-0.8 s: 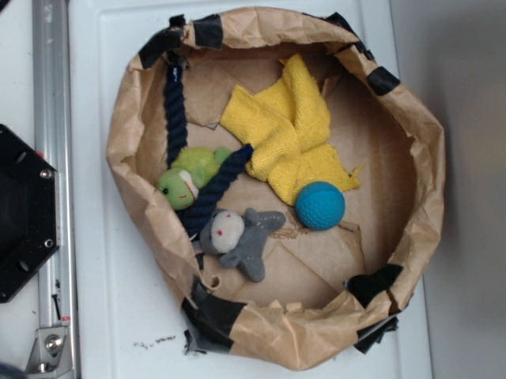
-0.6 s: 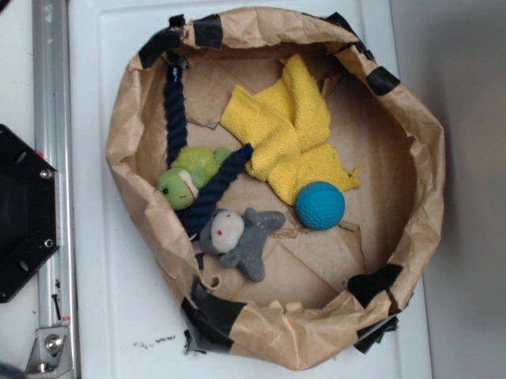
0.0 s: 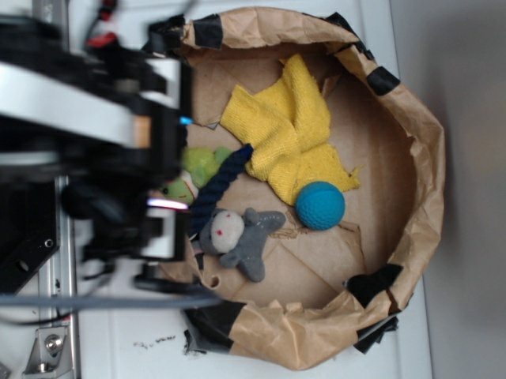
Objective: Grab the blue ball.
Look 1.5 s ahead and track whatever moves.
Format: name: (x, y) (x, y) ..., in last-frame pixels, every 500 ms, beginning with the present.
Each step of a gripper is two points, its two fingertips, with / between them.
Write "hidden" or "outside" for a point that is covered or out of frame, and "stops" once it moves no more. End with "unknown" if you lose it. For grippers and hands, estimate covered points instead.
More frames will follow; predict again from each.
black robot gripper: (178, 122)/(176, 203) (303, 148)/(293, 214) (310, 156)/(303, 218) (315, 162)/(311, 221)

